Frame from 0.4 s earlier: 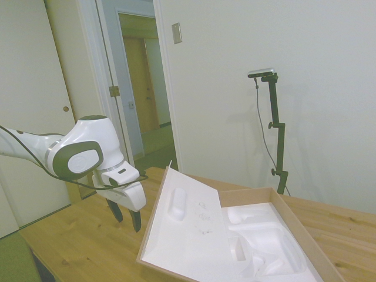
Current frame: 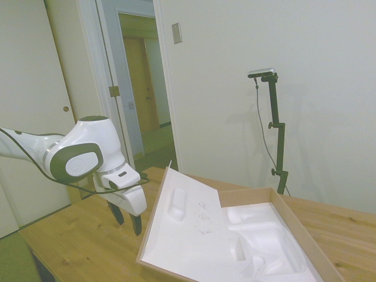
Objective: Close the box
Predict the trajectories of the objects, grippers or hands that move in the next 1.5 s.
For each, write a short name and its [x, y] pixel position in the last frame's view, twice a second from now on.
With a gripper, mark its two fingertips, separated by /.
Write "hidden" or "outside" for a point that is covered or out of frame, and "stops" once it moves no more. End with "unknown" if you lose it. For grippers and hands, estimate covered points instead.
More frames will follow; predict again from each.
cardboard box with hinged lid: [230, 237] [234, 236] [269, 236] [278, 240]
gripper: [139, 230]/[124, 220] [159, 217]/[143, 202] [211, 193]/[193, 173] [251, 184]/[233, 162]

